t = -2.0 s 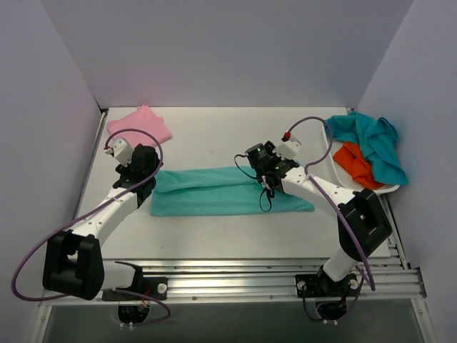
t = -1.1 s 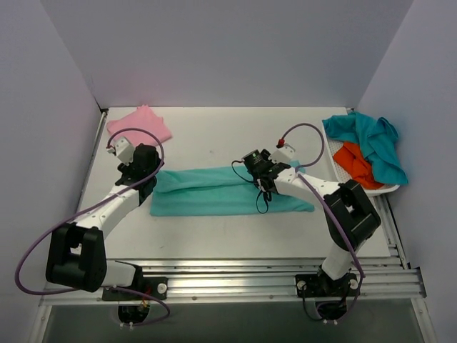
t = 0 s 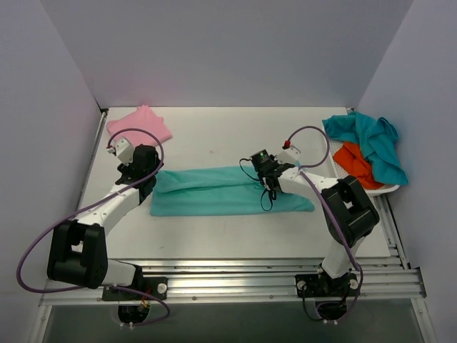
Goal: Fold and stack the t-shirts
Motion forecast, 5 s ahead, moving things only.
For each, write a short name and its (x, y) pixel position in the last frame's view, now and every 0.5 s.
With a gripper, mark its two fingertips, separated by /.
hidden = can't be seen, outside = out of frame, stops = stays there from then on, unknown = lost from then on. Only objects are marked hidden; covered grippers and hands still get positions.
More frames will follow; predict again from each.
light teal t-shirt: (230, 191) (230, 191) (230, 191) (229, 193) (230, 194) (230, 194) (230, 194) (228, 192) (219, 182) (212, 169) (218, 161)
robot's right gripper: (268, 175)/(269, 175) (273, 175)/(274, 176) (270, 187)/(272, 188) (261, 201)/(263, 202) (255, 199)/(270, 209) (257, 184)/(272, 194) (276, 188)/(290, 198) (283, 191)/(293, 199) (276, 177)/(277, 178) (259, 124)/(260, 125) (249, 116)/(266, 128)

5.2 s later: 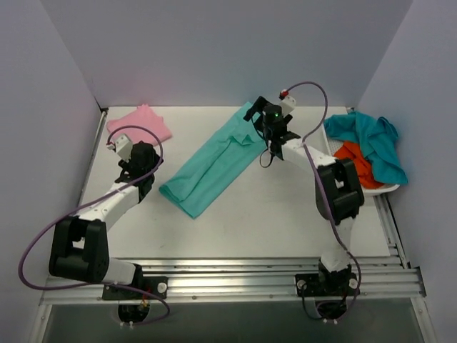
light teal t-shirt: (220, 159) (220, 159) (220, 159) (220, 159) (224, 161) (244, 172) (258, 182) stops
robot's left gripper: (143, 167)/(154, 156) (141, 167)/(153, 156) (138, 169)/(149, 158) (137, 171)/(149, 159) (137, 172)/(148, 160) (151, 173)/(163, 163) (187, 185)/(202, 179) (210, 228)/(226, 228) (231, 236)/(246, 236) (236, 237)/(249, 235) (234, 234)/(247, 231)
robot's right gripper: (248, 113)/(268, 124) (214, 170)/(236, 180) (190, 201)/(212, 210) (187, 202)/(197, 206) (203, 209)/(204, 210) (263, 216)/(264, 217) (268, 216)/(289, 229) (273, 212)/(296, 225) stops

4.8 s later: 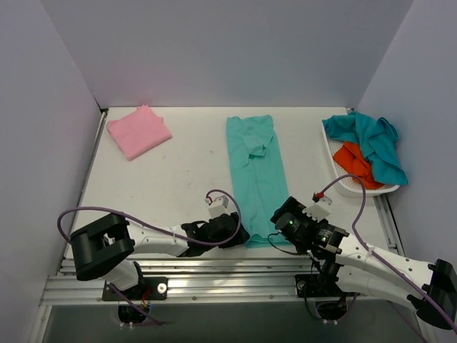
light teal t-shirt: (258, 182) (258, 182) (258, 181) (259, 181) (260, 181) (255, 178) (251, 177) (251, 177) (250, 180) (245, 177) (245, 166)
robot's left gripper: (236, 238)/(249, 235) (228, 233)/(240, 229) (234, 234)/(246, 231) (250, 236)/(260, 232) (255, 239)/(255, 239) (232, 224)/(232, 224) (227, 225)/(227, 225) (226, 227)/(226, 227) (227, 231)/(227, 231) (222, 222)/(222, 222) (219, 197)/(219, 197)
robot's right gripper: (276, 212)/(298, 226) (278, 209)/(300, 224) (278, 209)/(300, 223) (277, 209)/(299, 223) (278, 209)/(299, 223) (273, 216)/(295, 228) (266, 232)/(280, 240) (271, 236)/(273, 238) (273, 240)/(274, 241) (269, 224)/(270, 225) (268, 198)/(269, 199)

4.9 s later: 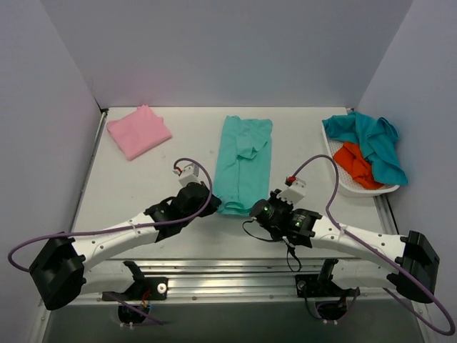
light teal t-shirt: (244, 167) (246, 161) (244, 156) (245, 145) (244, 140) (244, 140) (244, 140) (244, 140) (245, 140) (242, 143) (238, 163)
robot's left gripper: (219, 201)/(219, 201) (224, 181)/(224, 181) (226, 160)/(227, 160) (224, 149)/(235, 142) (206, 101)/(215, 90) (191, 158)/(202, 146) (195, 168)/(205, 155) (201, 159)/(210, 148) (205, 158)/(209, 153) (207, 161)/(207, 161) (208, 161)/(208, 161)
robot's right gripper: (265, 203)/(266, 204) (273, 179)/(274, 180) (266, 164)/(267, 165) (264, 148)/(269, 151) (266, 107)/(286, 122) (262, 155)/(285, 168) (243, 176)/(263, 187) (232, 165)/(250, 176) (243, 172)/(246, 173) (244, 175)/(245, 175) (238, 184)/(239, 185)

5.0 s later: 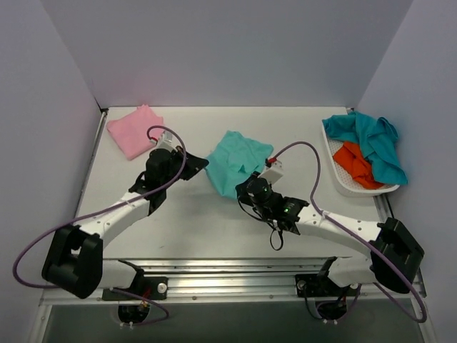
light teal t-shirt: (238, 165) (236, 165) (243, 155) (254, 135) (263, 124) (263, 124) (263, 124) (263, 124) (262, 124) (254, 127) (197, 126)
robot's left gripper: (207, 161)/(207, 161) (203, 161)/(203, 161) (213, 147)/(213, 147) (230, 104)/(238, 94) (200, 94)/(203, 83) (226, 135)/(232, 123) (241, 146)/(251, 132) (241, 142)/(250, 127) (247, 133)/(247, 132) (234, 132)/(235, 131) (179, 128)/(179, 128)
robot's right gripper: (238, 187)/(239, 187) (245, 186)/(247, 186) (258, 170)/(259, 171) (276, 118)/(281, 124) (290, 103)/(308, 121) (287, 129)/(307, 146) (314, 137)/(332, 158) (313, 145)/(331, 166) (311, 144)/(330, 164) (312, 145)/(330, 165) (301, 145)/(319, 164)

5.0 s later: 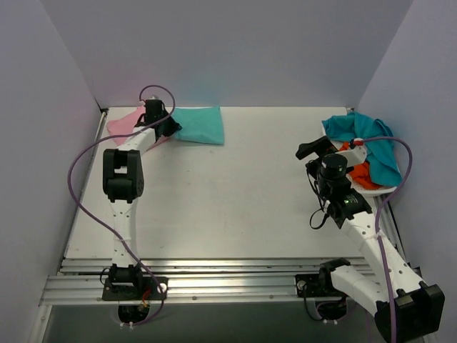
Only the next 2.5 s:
light teal t-shirt: (198, 126) (177, 129) (156, 132) (141, 137) (138, 141) (139, 141)
folded pink t-shirt: (139, 132) (136, 133) (131, 134) (128, 136) stops
robot's left gripper: (180, 128)/(181, 128) (160, 122)/(161, 122) (134, 116)/(135, 116) (105, 153)/(113, 139) (106, 148)/(114, 131) (117, 146)/(136, 131)
robot's right gripper: (302, 145)/(319, 164) (296, 145)/(314, 163) (292, 146)/(310, 163) (289, 147)/(306, 164) (284, 149)/(303, 165) (268, 154)/(289, 167)

